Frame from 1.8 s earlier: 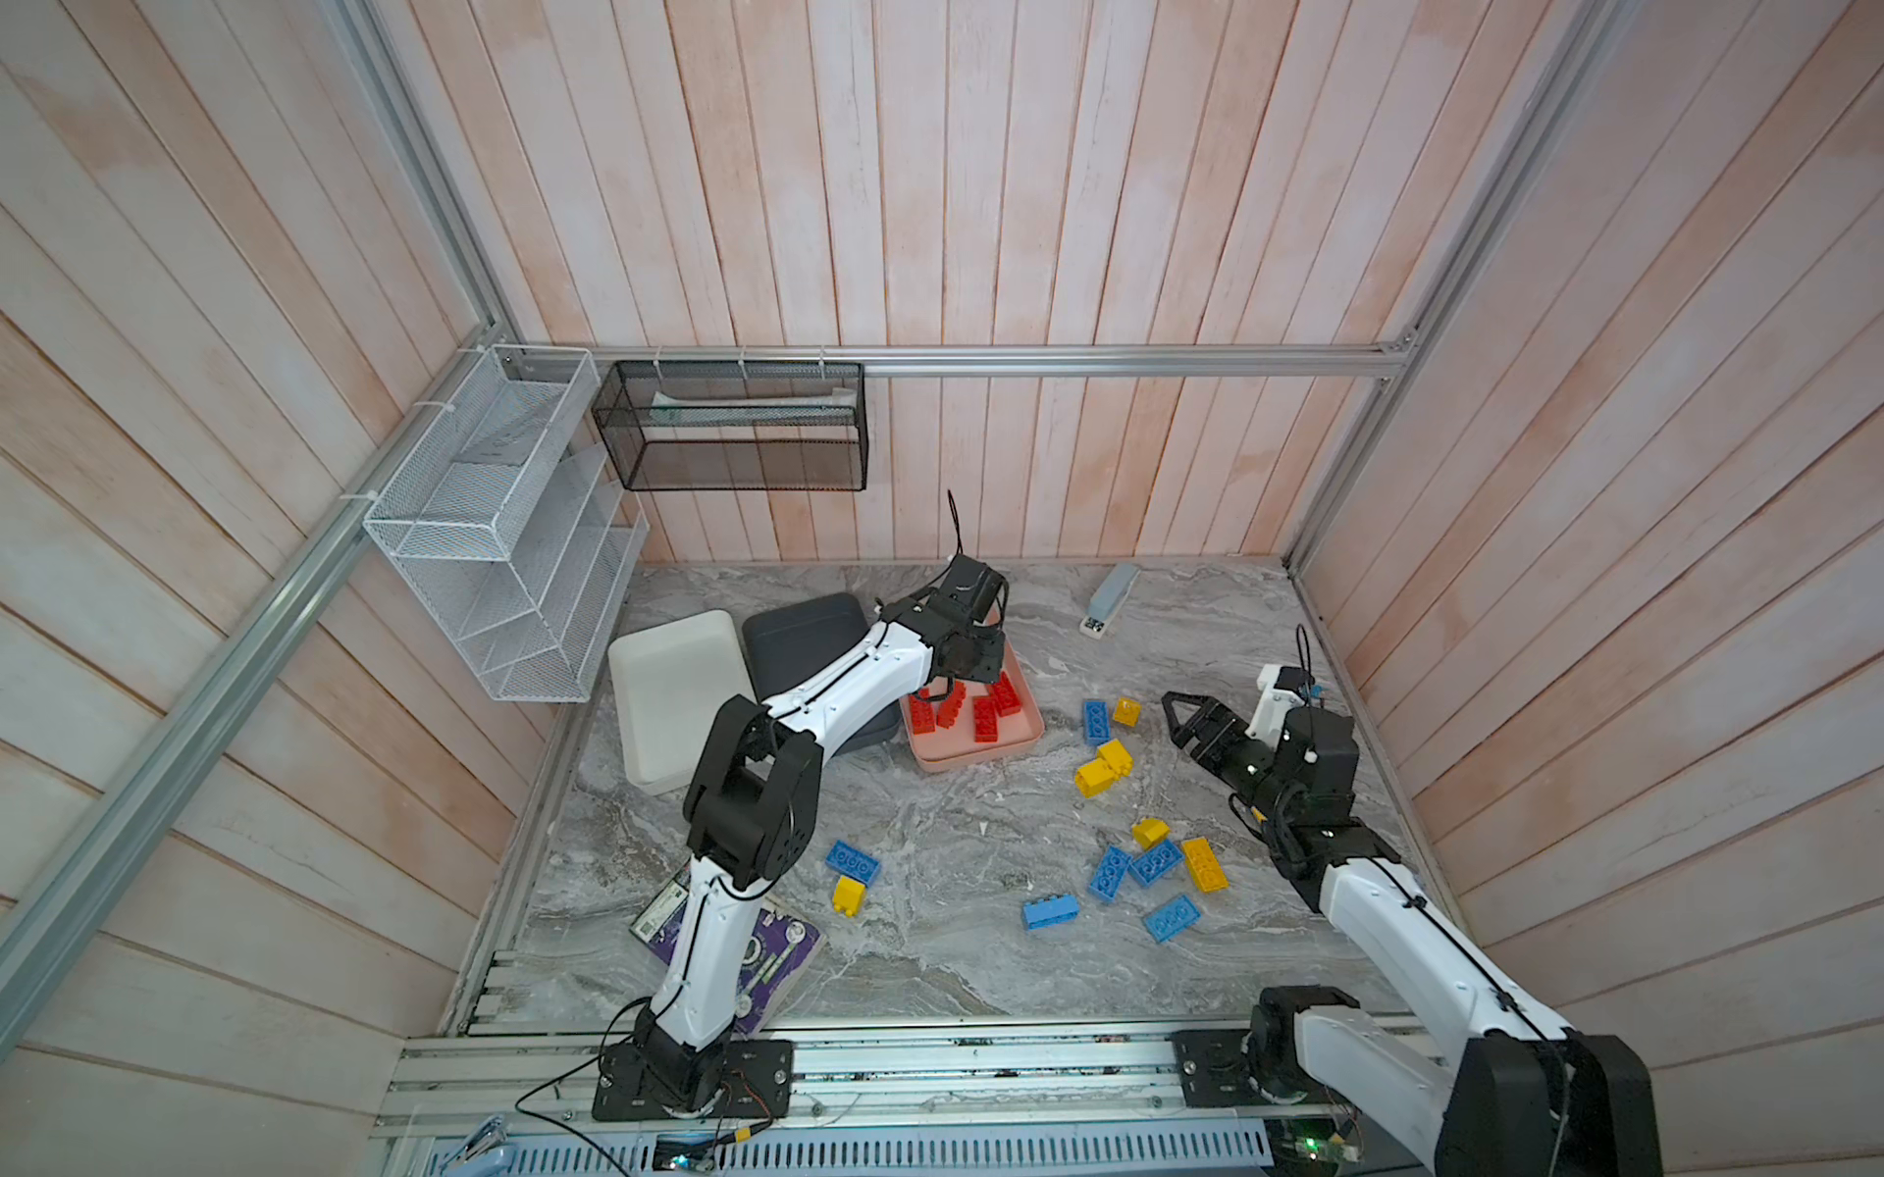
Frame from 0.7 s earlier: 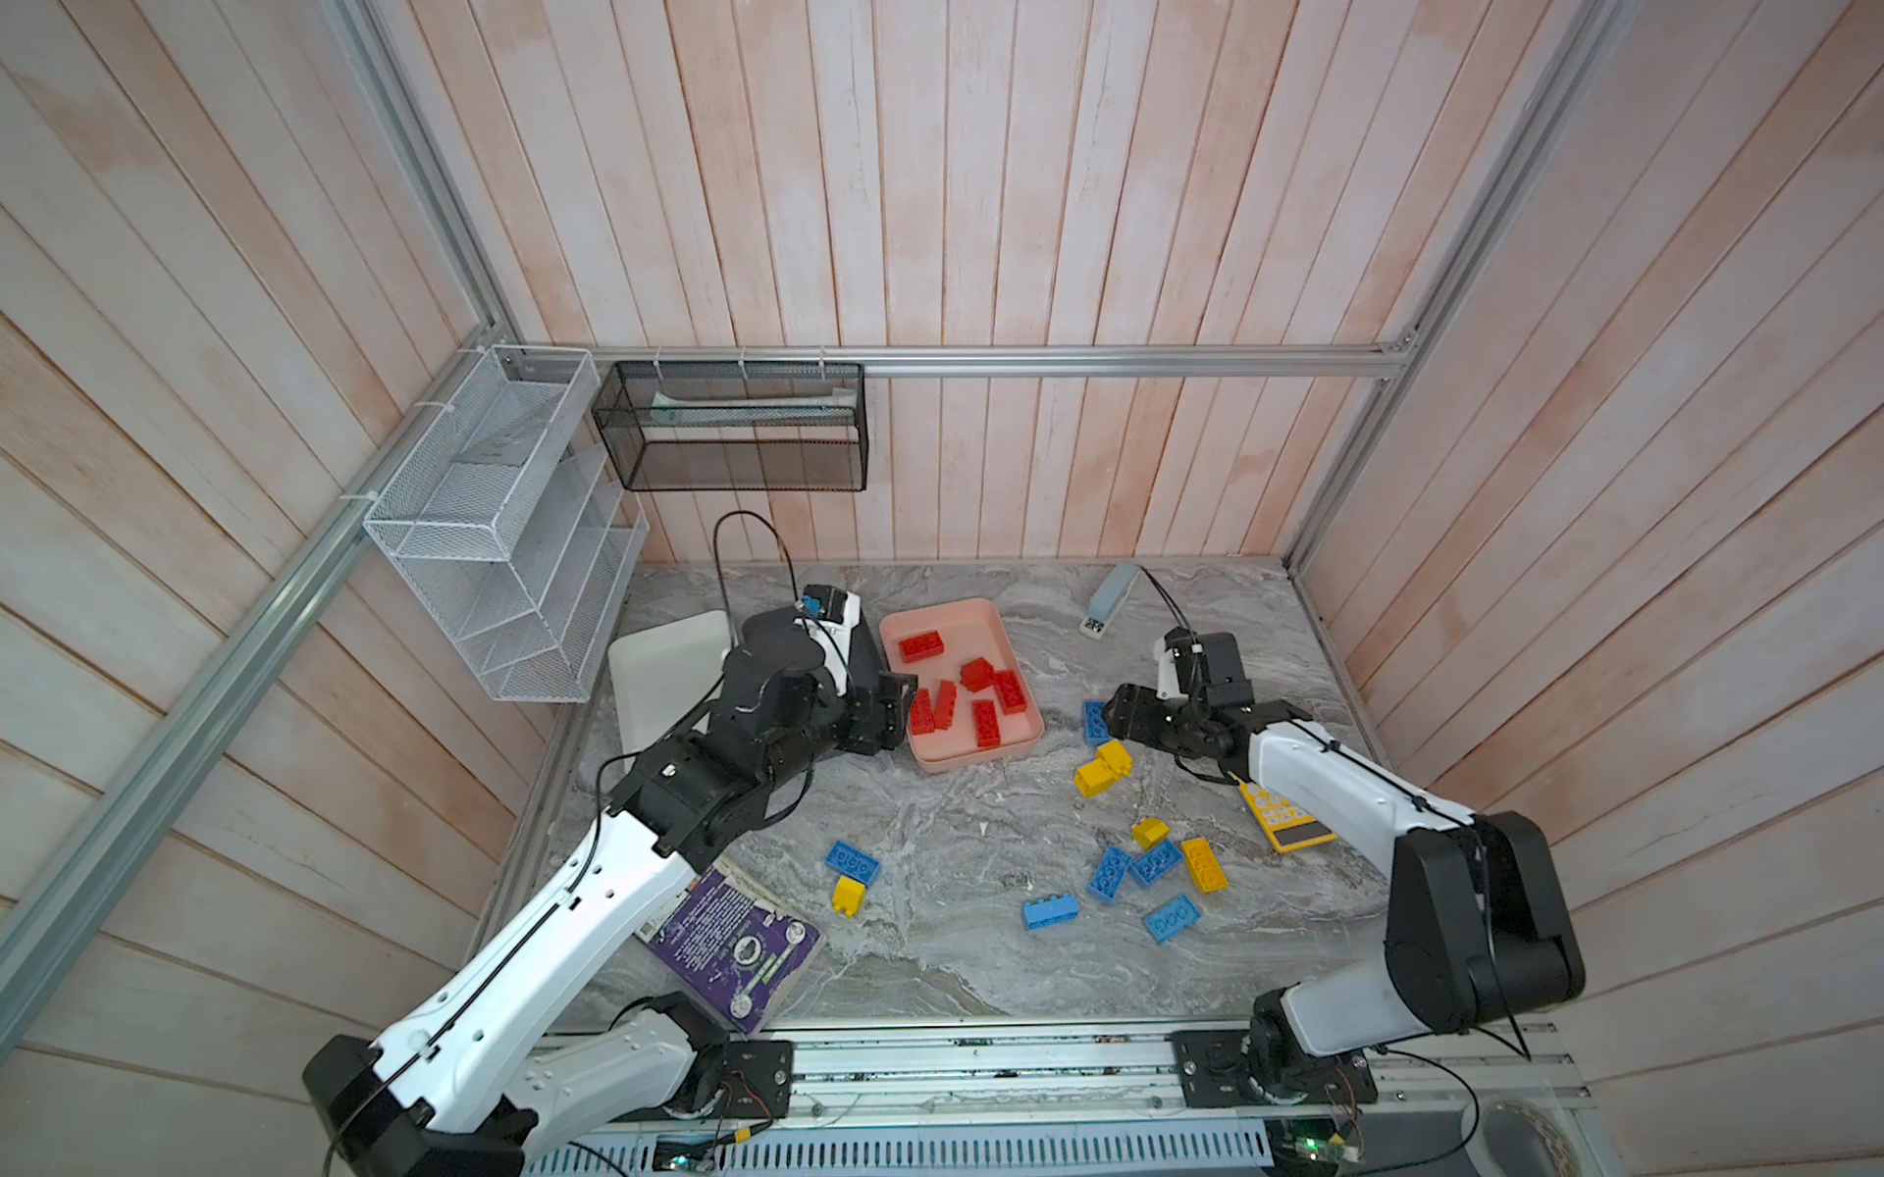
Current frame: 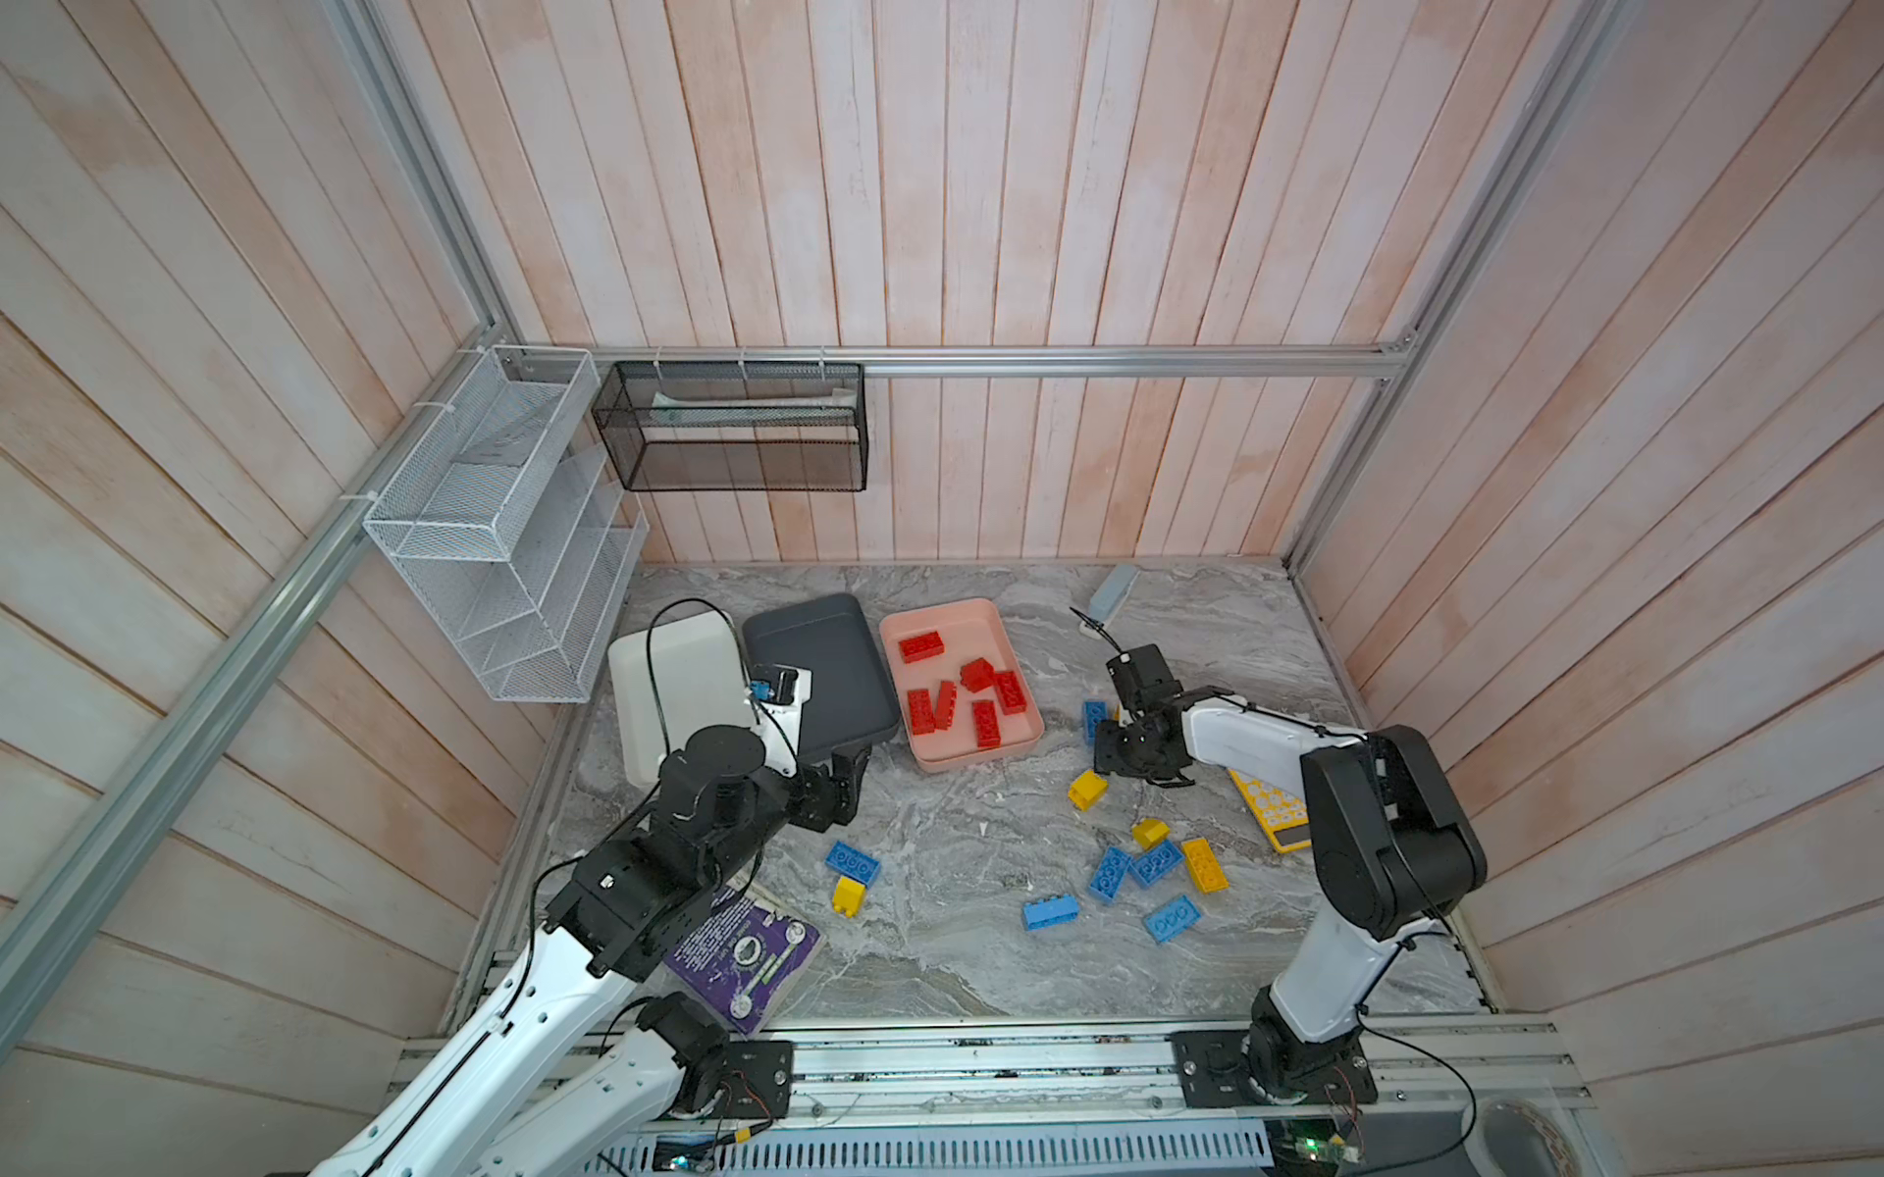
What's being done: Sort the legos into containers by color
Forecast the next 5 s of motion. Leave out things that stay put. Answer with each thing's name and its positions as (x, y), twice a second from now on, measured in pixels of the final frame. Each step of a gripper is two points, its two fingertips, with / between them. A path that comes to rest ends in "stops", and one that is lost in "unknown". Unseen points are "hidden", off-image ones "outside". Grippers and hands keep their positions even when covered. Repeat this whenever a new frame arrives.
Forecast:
robot's left gripper: (801, 728)/(869, 745) (802, 731)/(869, 749) (801, 733)/(868, 749) (766, 743)/(836, 754) (727, 762)/(800, 768) (739, 762)/(813, 768) (773, 775)/(836, 777) (836, 831)/(883, 834) (832, 889)/(886, 890) (857, 898)/(906, 904) (889, 899)/(917, 903)
robot's right gripper: (1098, 760)/(1136, 764) (1108, 755)/(1133, 758) (1084, 732)/(1108, 733) (960, 653)/(981, 652) (844, 662)/(863, 658) (823, 672)/(853, 667) (872, 682)/(909, 675) (1016, 739)/(1053, 737) (1048, 762)/(1085, 760) stops

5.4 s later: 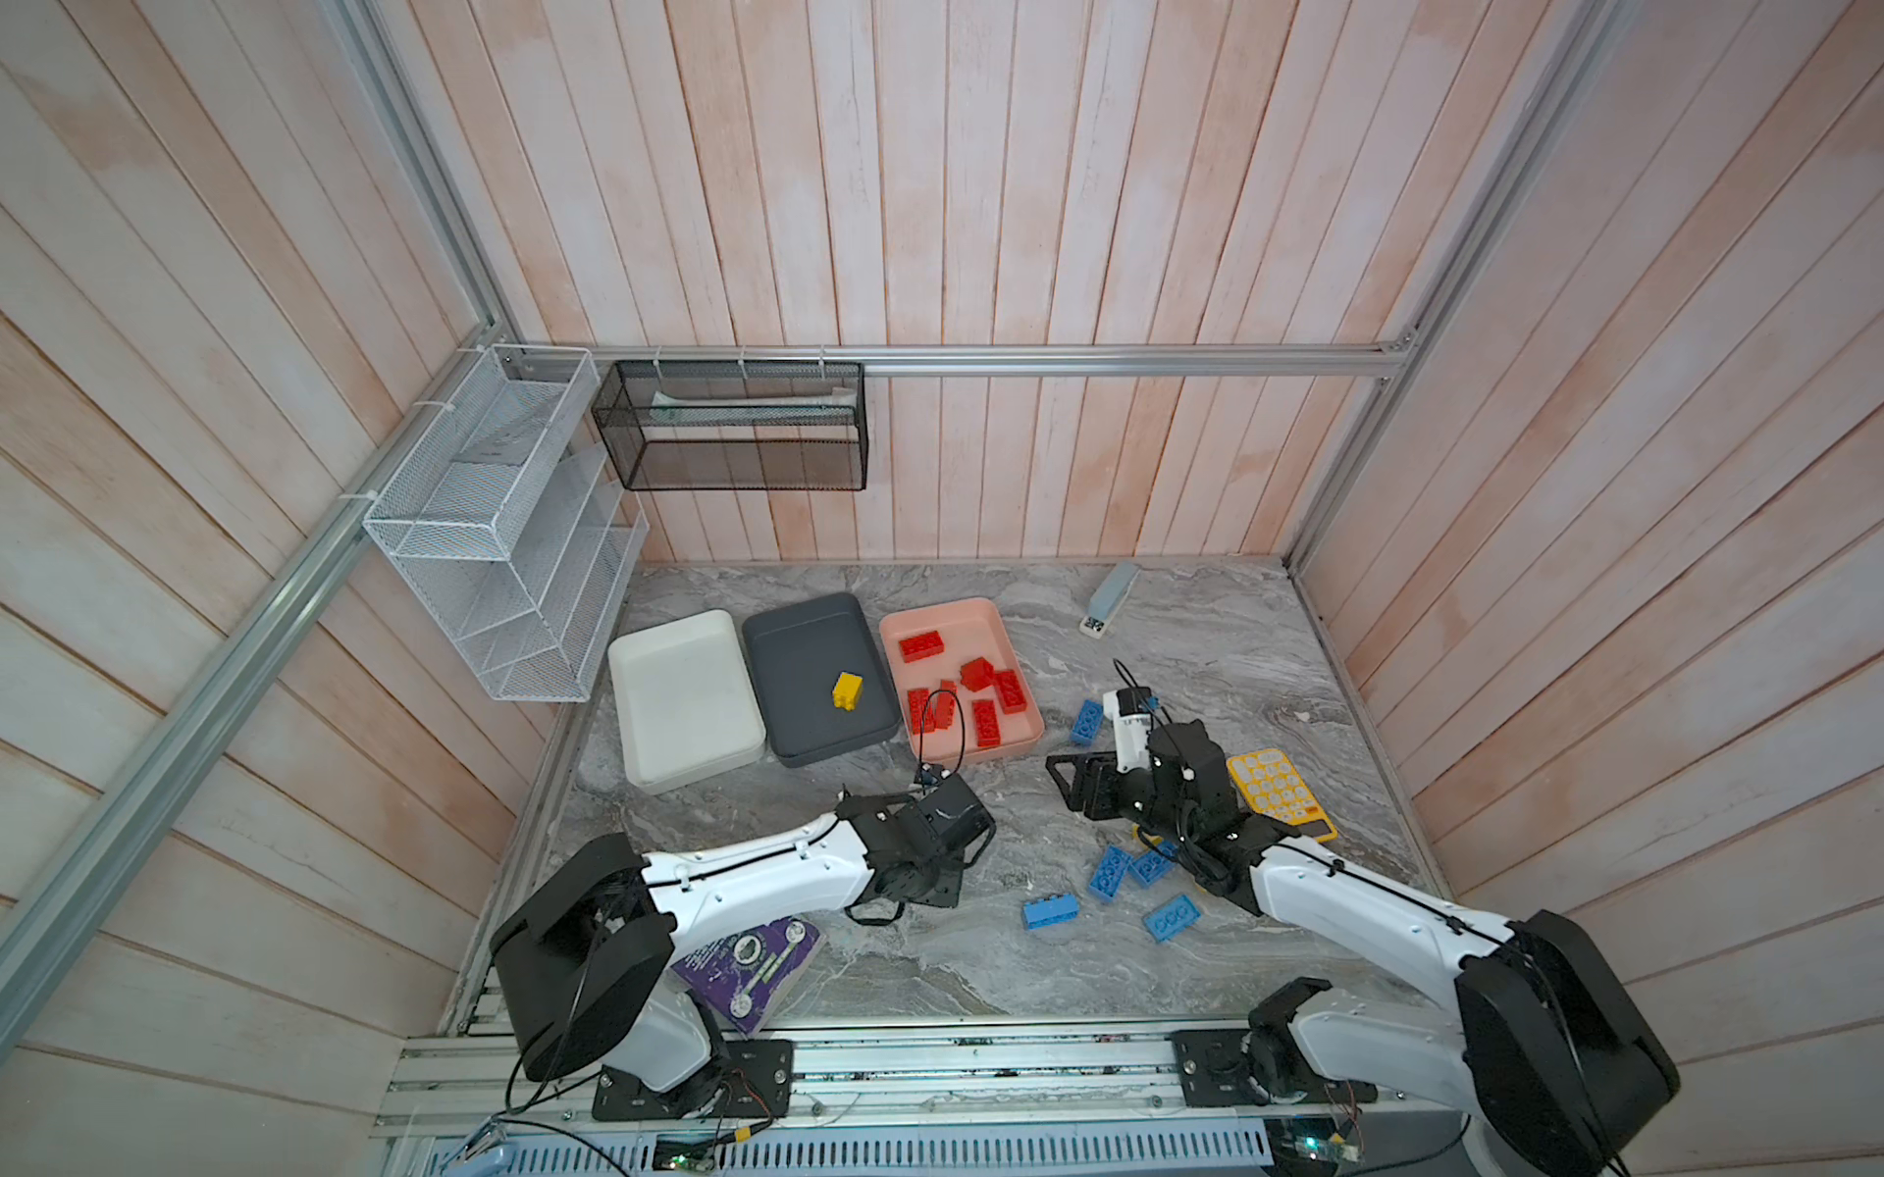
small yellow lego brick: hidden hidden (1086, 786) (1086, 786) (1086, 786) hidden (1086, 789) hidden hidden hidden (998, 703)
robot's left gripper: (917, 873)/(942, 877) (907, 756)/(932, 757) (818, 668)/(841, 663) (805, 684)/(828, 679) (797, 680)/(839, 671) (784, 615)/(838, 604) (761, 672)/(819, 667) (771, 725)/(827, 721) (771, 725)/(827, 723) (771, 727)/(826, 726) (744, 720)/(802, 717)
robot's right gripper: (1048, 762)/(1085, 760) (1049, 766)/(1085, 766) (1050, 767)/(1085, 767) (1052, 762)/(1086, 761) (1051, 766)/(1086, 765) (1058, 758)/(1108, 759) (1045, 761)/(1103, 757) (1046, 775)/(1101, 768) (1040, 793)/(1084, 782) (1052, 792)/(1081, 784) (1012, 722)/(1041, 715)

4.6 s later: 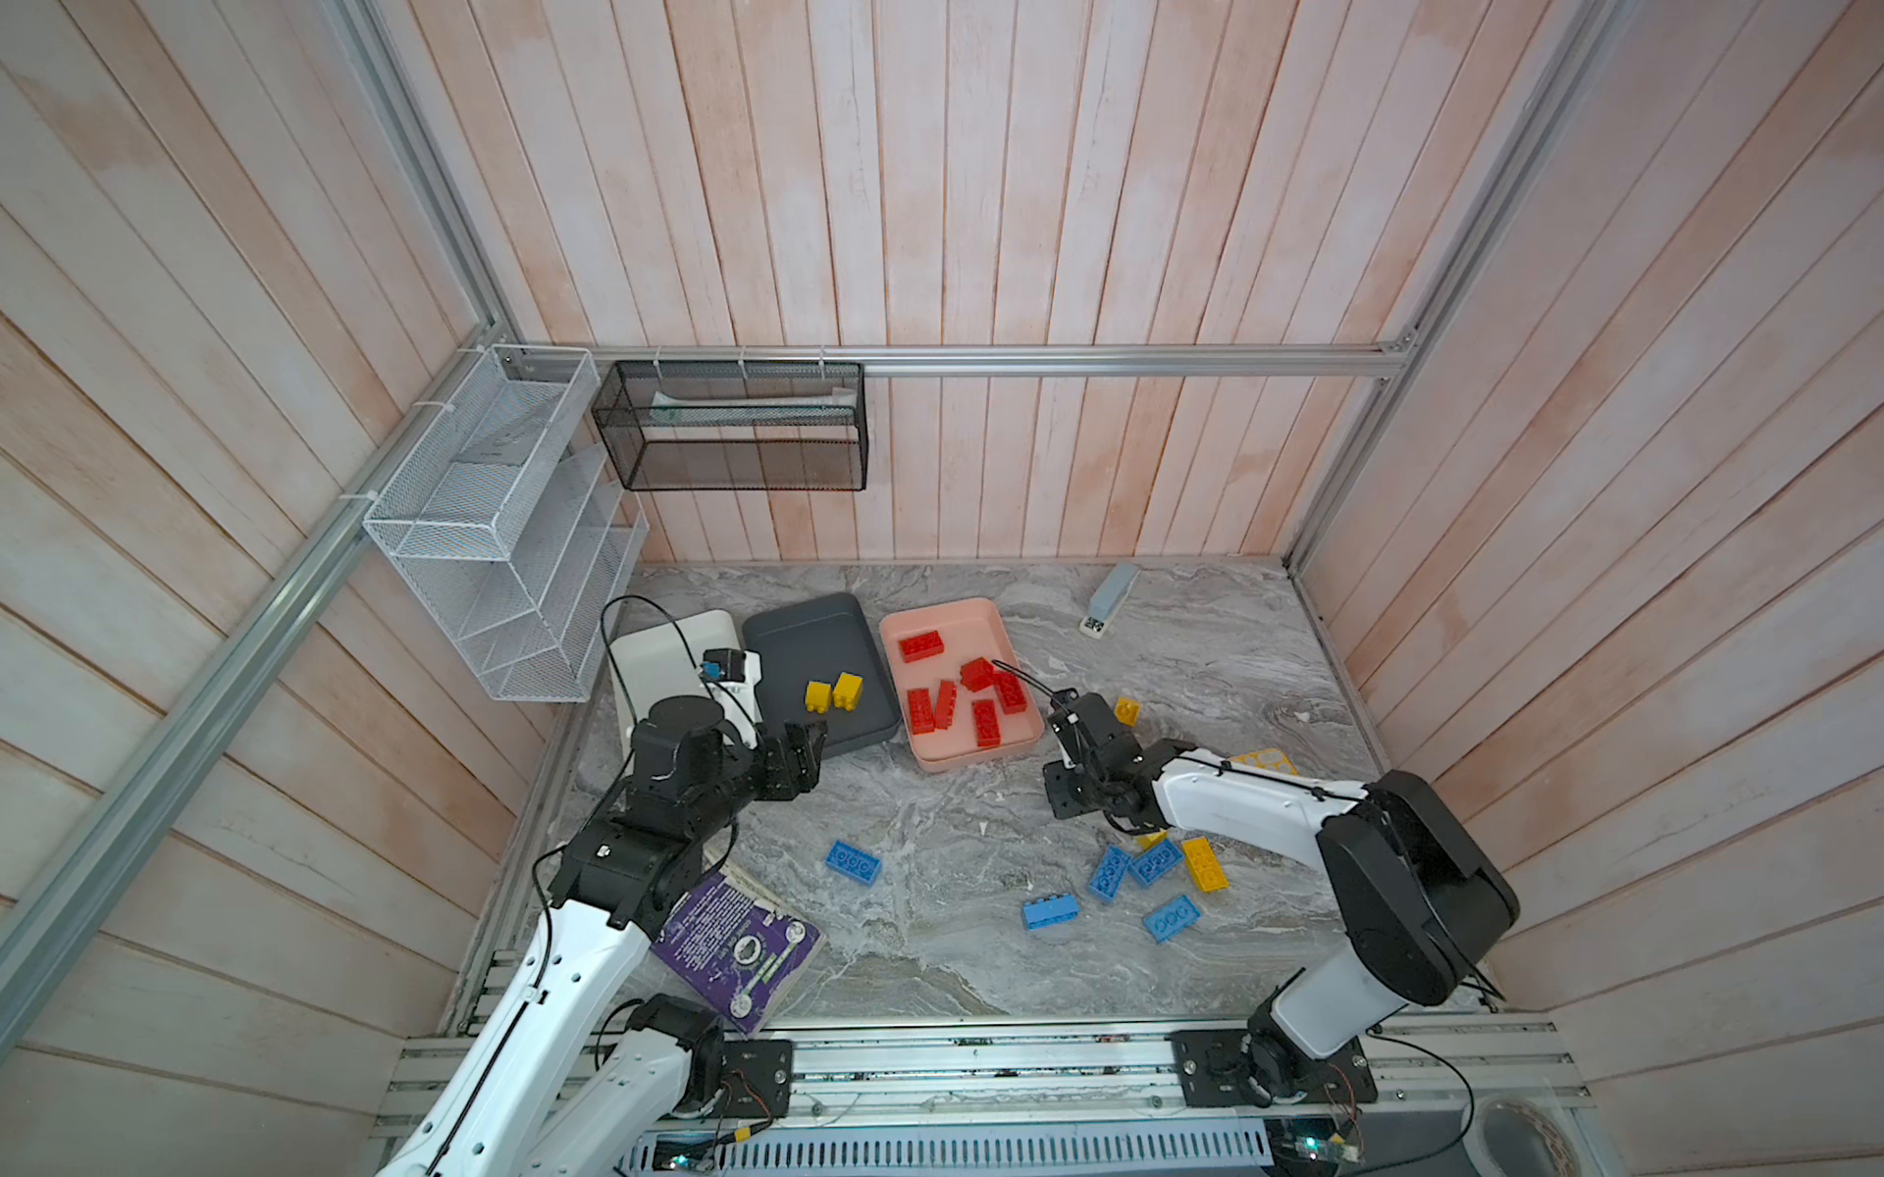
small yellow lego brick: hidden (998, 703) (909, 665) (885, 686) (861, 707) (848, 718) hidden hidden hidden (848, 718) (848, 718)
robot's left gripper: (769, 727)/(825, 726) (730, 719)/(791, 715) (705, 718)/(768, 709) (711, 720)/(773, 711) (715, 720)/(777, 712) (765, 730)/(823, 730) (867, 728)/(924, 739) (991, 652)/(1043, 662) (1078, 662)/(1122, 672) (1108, 678)/(1154, 689) (1119, 688)/(1161, 696)
robot's right gripper: (1050, 786)/(1081, 779) (986, 701)/(1014, 694) (886, 661)/(911, 654) (823, 685)/(850, 676) (812, 683)/(851, 671) (898, 678)/(938, 669) (1058, 696)/(1104, 697) (1131, 697)/(1183, 699) (1136, 696)/(1187, 697) (1142, 704)/(1193, 707) (1143, 708)/(1194, 711)

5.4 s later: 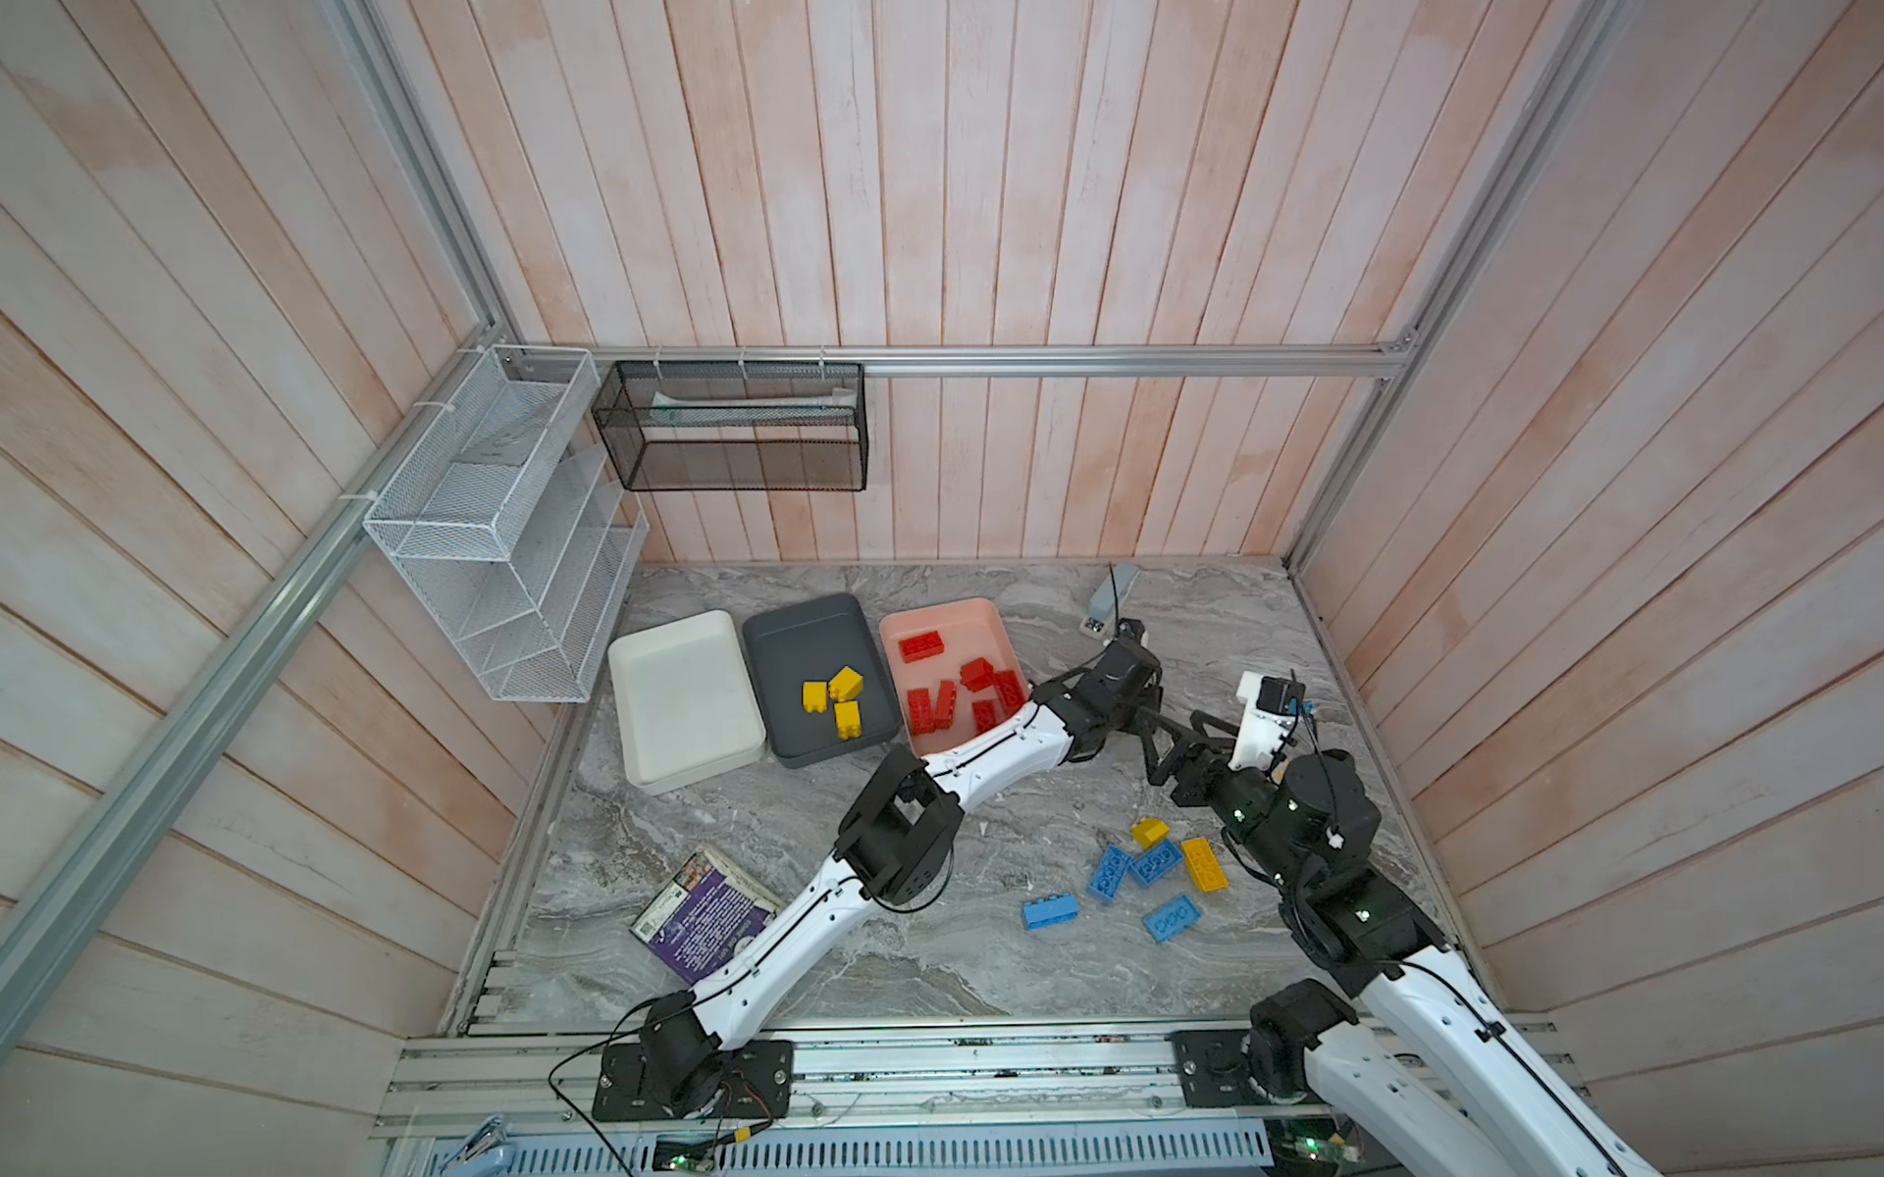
robot's left gripper: (1123, 691)/(1160, 700) (1129, 709)/(1157, 718) (1127, 708)/(1148, 715) (1126, 677)/(1150, 685) (975, 668)/(1000, 671) (793, 691)/(816, 684) (785, 718)/(813, 706) (779, 675)/(821, 658) (781, 666)/(831, 656) (765, 684)/(818, 678) (765, 688)/(819, 682)
robot's right gripper: (1142, 711)/(1192, 714) (1144, 709)/(1194, 713) (1149, 708)/(1200, 712) (1166, 685)/(1217, 690) (1149, 698)/(1201, 706) (1105, 717)/(1155, 727) (1097, 722)/(1147, 731) (1120, 761)/(1178, 776) (1125, 803)/(1184, 817) (1112, 828)/(1162, 836) (1113, 824)/(1148, 827)

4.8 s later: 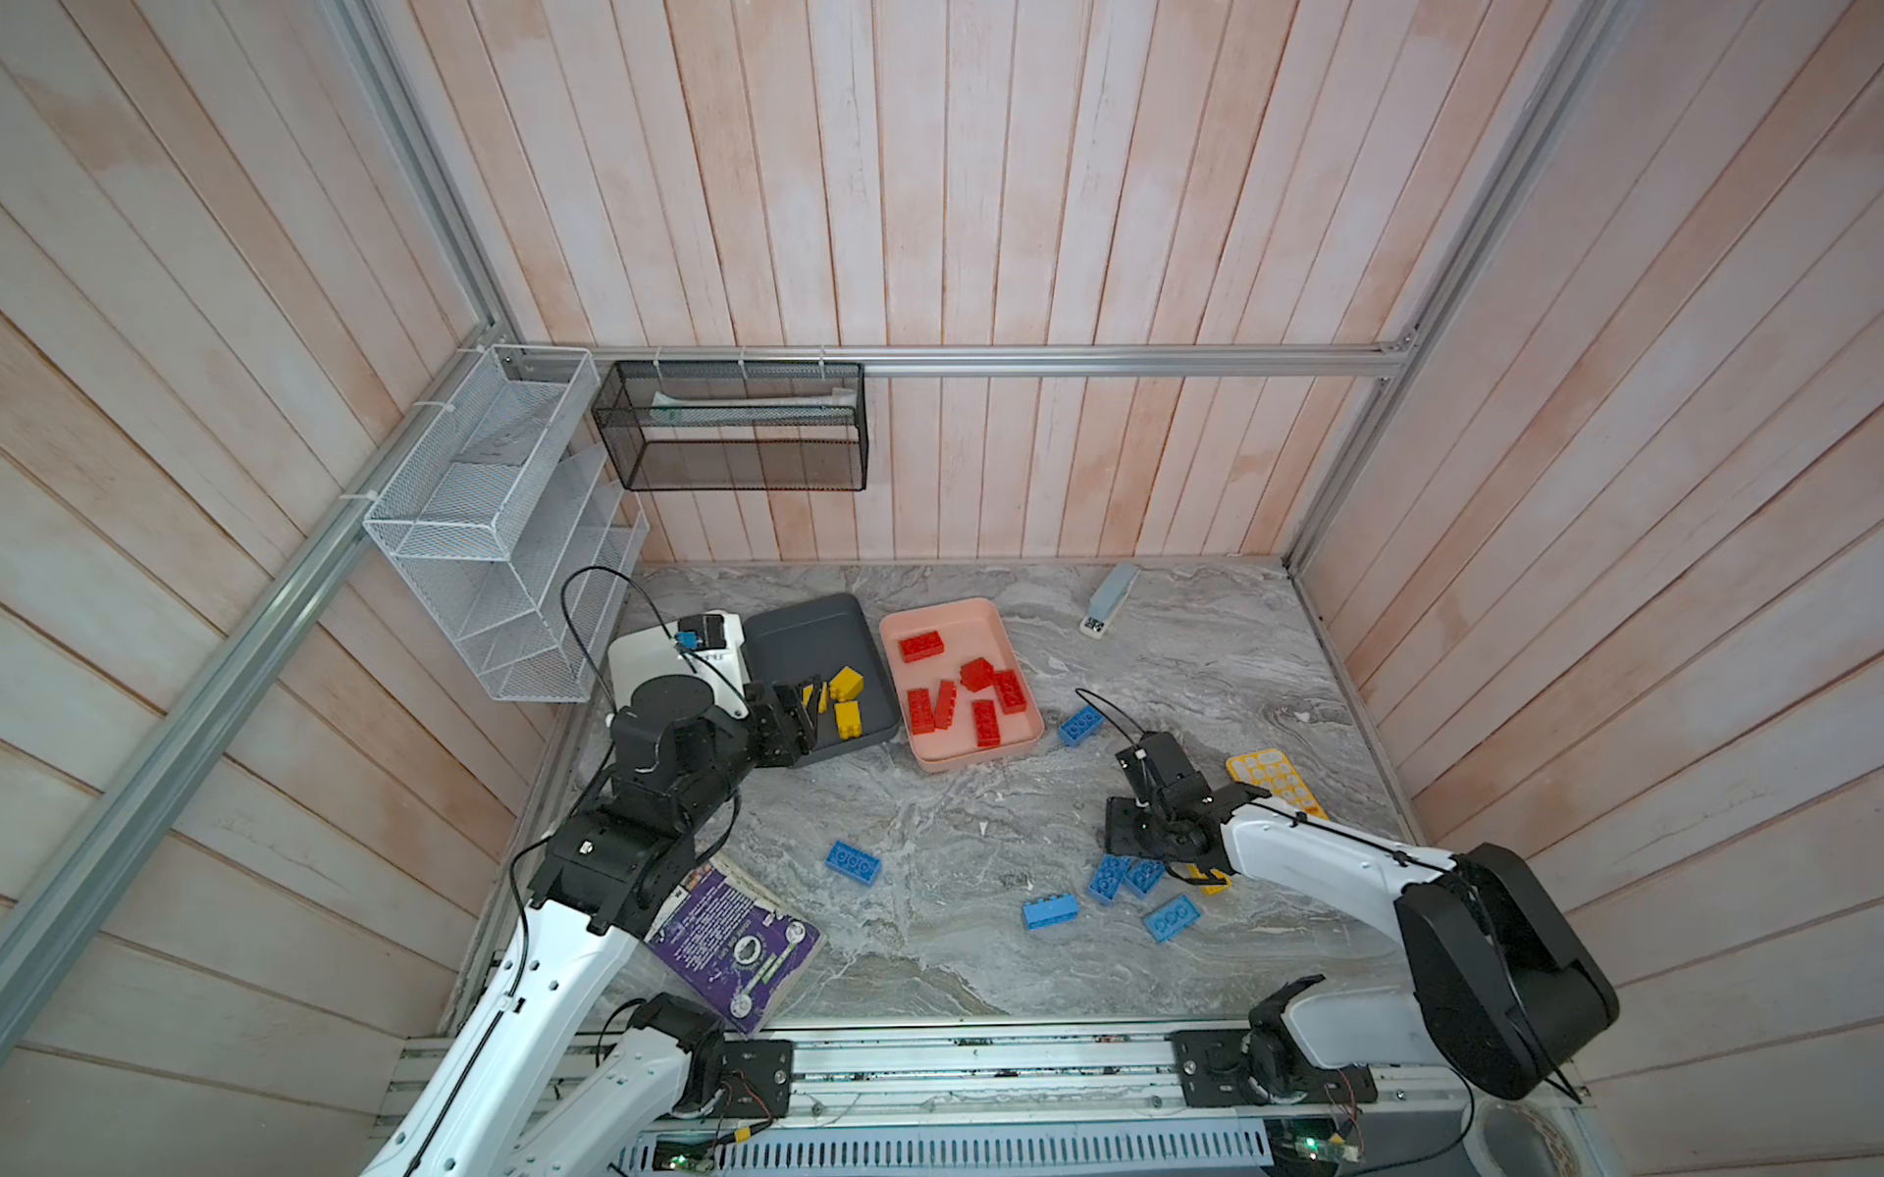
small yellow lego brick: hidden hidden hidden (966, 713) (865, 690) (833, 700) (828, 707) stops
robot's left gripper: (766, 685)/(819, 680) (765, 689)/(819, 684) (751, 691)/(806, 686) (735, 716)/(794, 715) (748, 734)/(805, 734) (756, 736)/(813, 737) (802, 750)/(855, 759) (974, 797)/(1024, 829) (1119, 815)/(1179, 875) (1185, 841)/(1237, 908) (1199, 835)/(1248, 901)
robot's right gripper: (1109, 829)/(1155, 835) (1113, 821)/(1145, 824) (1074, 779)/(1105, 779) (948, 706)/(974, 702) (849, 690)/(873, 684) (820, 685)/(853, 677) (844, 682)/(882, 672) (996, 610)/(1037, 612) (1116, 563)/(1168, 578) (1121, 559)/(1171, 574) (1118, 578)/(1166, 592)

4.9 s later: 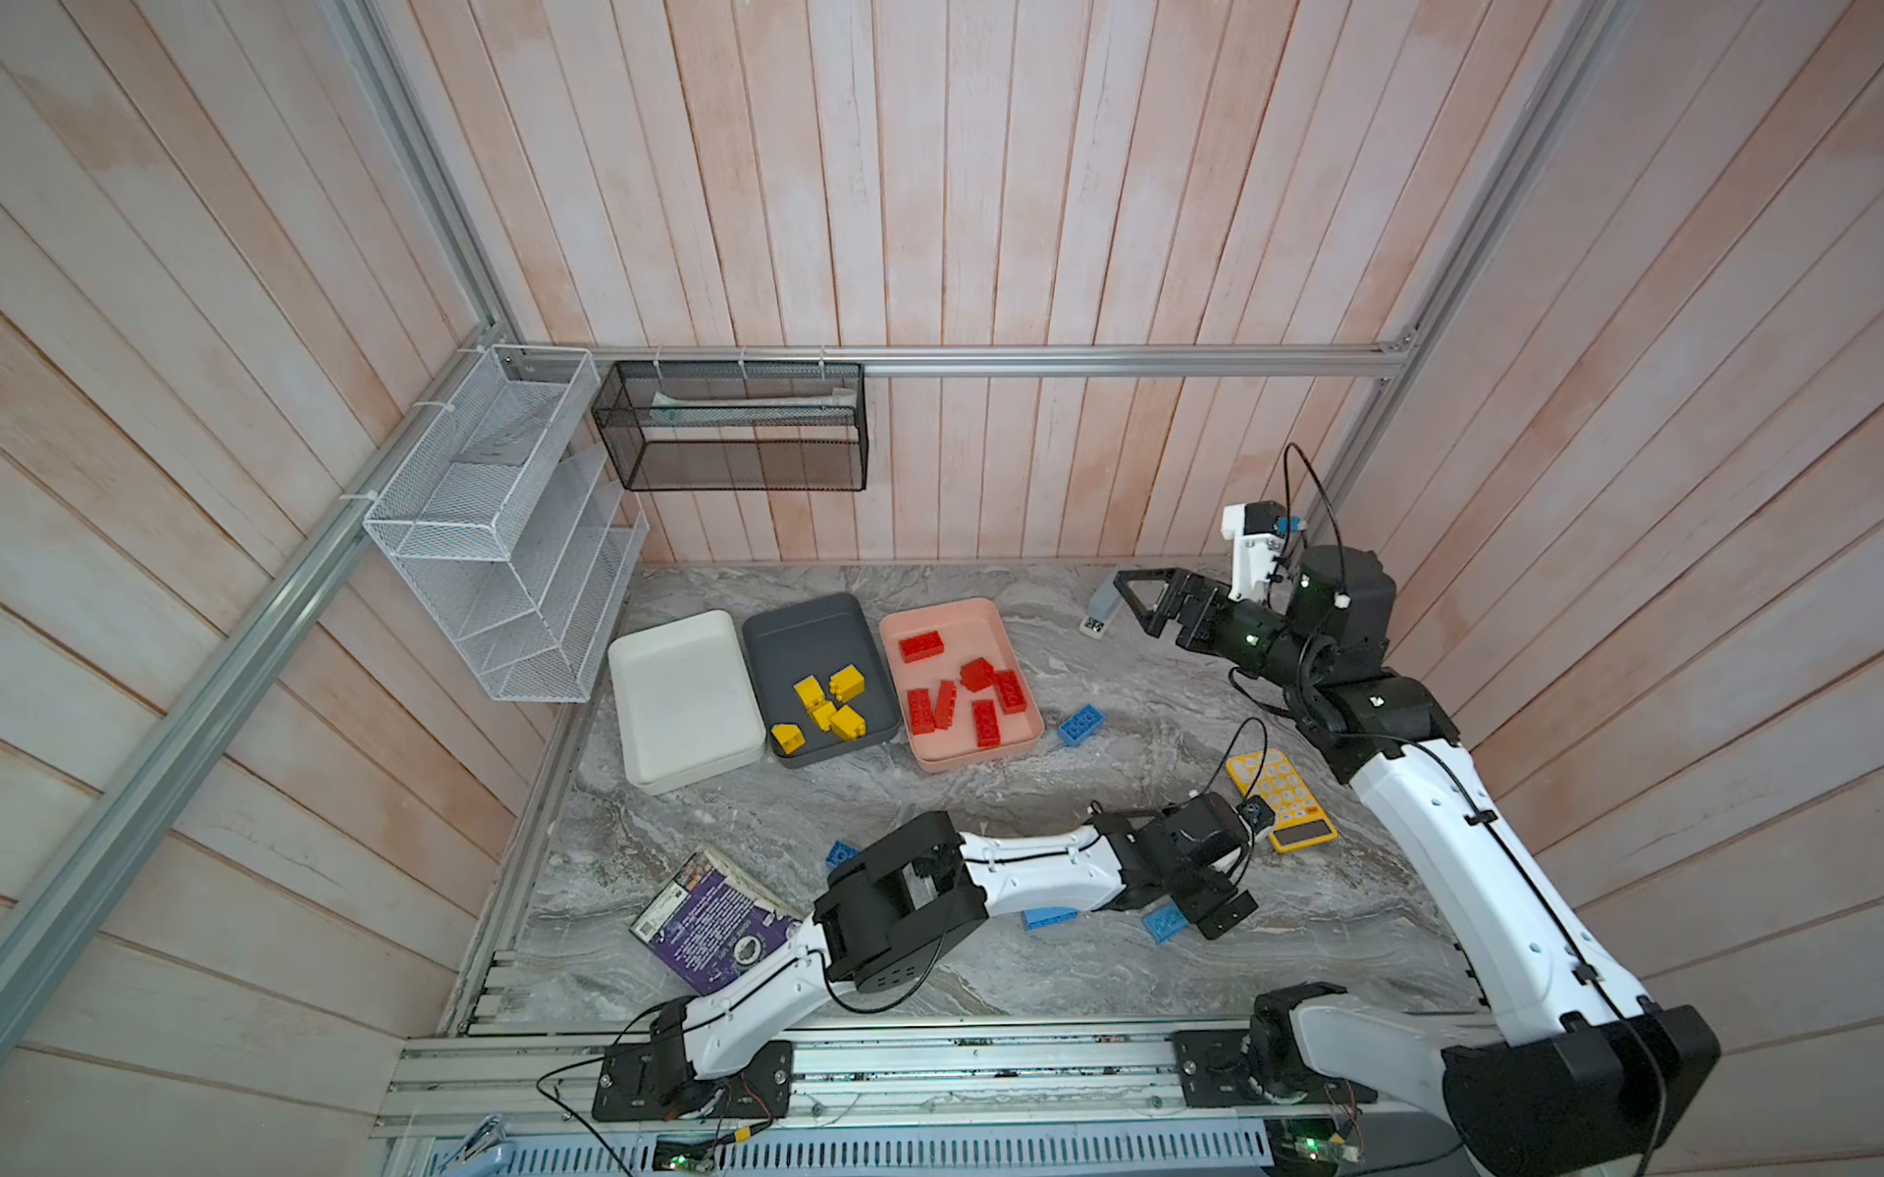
robot's left gripper: (1196, 839)/(1247, 904) (1199, 833)/(1238, 888) (1192, 834)/(1223, 880) (1172, 810)/(1206, 856) (1072, 769)/(1111, 808) (927, 703)/(973, 723) (827, 635)/(874, 633) (809, 638)/(853, 635) (798, 634)/(858, 629) (782, 630)/(851, 621) (742, 675)/(817, 671)
robot's right gripper: (1118, 577)/(1167, 591) (1119, 583)/(1167, 596) (1118, 588)/(1166, 600) (1114, 601)/(1162, 613) (1110, 612)/(1160, 627) (1098, 682)/(1148, 701) (1093, 735)/(1143, 753) (1088, 733)/(1140, 747) (1088, 725)/(1143, 739) (1069, 708)/(1128, 720) (1063, 716)/(1126, 726)

